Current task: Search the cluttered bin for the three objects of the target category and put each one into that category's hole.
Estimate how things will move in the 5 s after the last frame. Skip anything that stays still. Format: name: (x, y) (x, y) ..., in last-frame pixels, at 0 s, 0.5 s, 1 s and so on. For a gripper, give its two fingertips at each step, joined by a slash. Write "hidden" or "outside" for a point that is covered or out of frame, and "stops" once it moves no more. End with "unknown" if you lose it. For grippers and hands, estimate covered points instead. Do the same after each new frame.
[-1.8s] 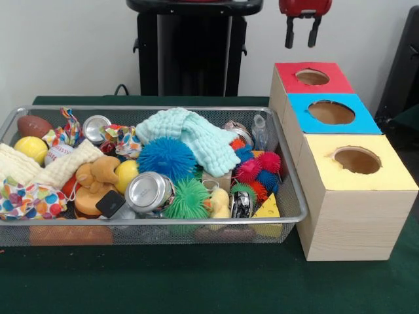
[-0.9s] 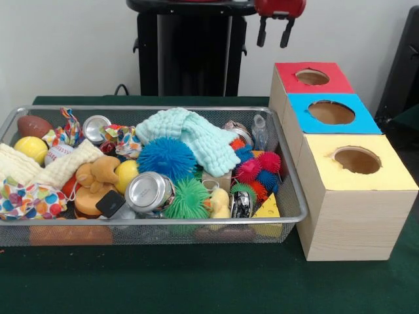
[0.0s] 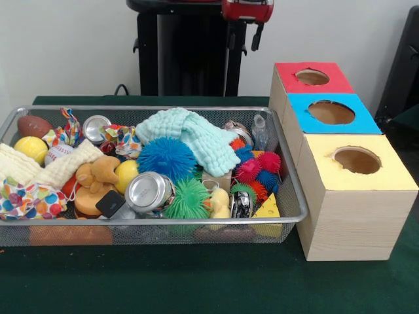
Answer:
gripper: (249, 48)/(231, 48) (256, 56)/(238, 56) (257, 46)/(239, 46) (259, 30)/(242, 31) (262, 30)/(246, 30) (265, 34)/(248, 35) (269, 46)/(252, 47) (272, 53)/(255, 54) (274, 57)/(256, 59) (277, 59)/(258, 60) (278, 60)/(258, 61)

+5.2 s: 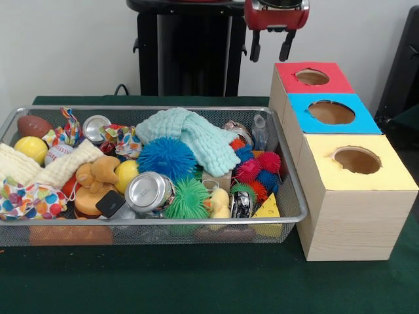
gripper: (278, 62)/(257, 63) (284, 73)/(261, 74) (293, 83)/(271, 85) (280, 92)/(260, 93) (250, 101)/(230, 102) (240, 103)/(222, 104) (250, 105)/(234, 107) (250, 97)/(234, 99) (252, 79)/(235, 80) (258, 70)/(241, 71) (260, 81)/(242, 82)

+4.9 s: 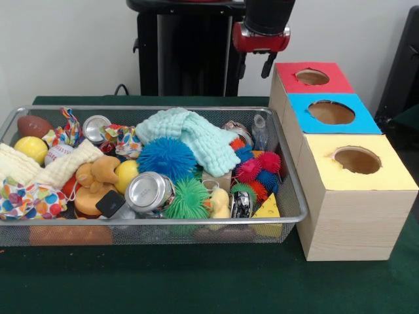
crushed silver can: (238, 135) (238, 135) (238, 135) (238, 135) (238, 135) (238, 135) (233, 135) (225, 135) stops
gripper: (260, 79)/(242, 80) (262, 91)/(244, 92) (269, 105)/(250, 107) (266, 112)/(247, 113) (265, 112)/(246, 114) (265, 114)/(245, 115) (259, 124)/(240, 125) (257, 132)/(238, 133) (257, 134)/(238, 135) (257, 134)/(238, 135) (249, 134)/(249, 134)

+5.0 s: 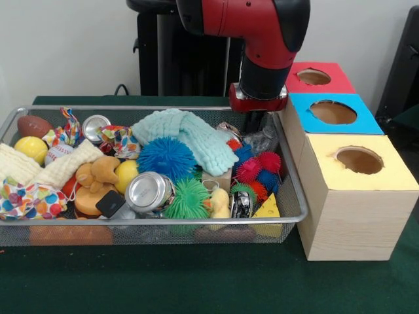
gripper: (249, 134)/(249, 134) (250, 133)/(250, 133) (253, 125)/(253, 125) (263, 116)/(263, 116) (268, 117)/(268, 117) (269, 123)/(269, 123) (268, 124)/(248, 125) (267, 128)/(247, 129) (268, 132)/(248, 132) stops

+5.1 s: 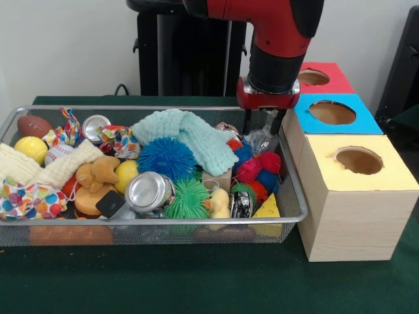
gripper: (269, 135)/(248, 135) (264, 145)/(243, 146) (259, 156)/(239, 156) (246, 157)/(246, 157) (248, 157)/(248, 157) (261, 149)/(261, 149) (260, 133)/(260, 133) (265, 132)/(265, 132) (275, 132)/(254, 132) (274, 131)/(253, 132) (259, 136)/(238, 136)

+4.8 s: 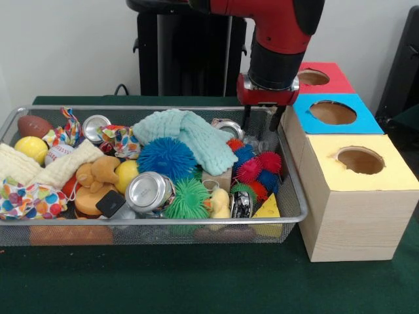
crushed clear plastic bottle: (253, 145) (253, 146) (252, 146) (252, 147) (251, 145) (251, 144) (254, 139) (253, 128) (248, 119) (242, 119) (237, 119)
crushed silver can: (228, 131) (228, 131) (228, 132) (228, 133) (228, 133) (227, 132) (229, 132) (230, 130) (230, 134) (242, 141) (244, 142)
gripper: (267, 132)/(247, 132) (248, 143)/(228, 143) (247, 155)/(227, 155) (248, 154)/(228, 154) (248, 155)/(228, 155) (242, 165)/(242, 165) (248, 162)/(248, 162) (252, 146)/(252, 146) (251, 137)/(251, 137) (254, 133)/(254, 133) (250, 134)/(250, 134)

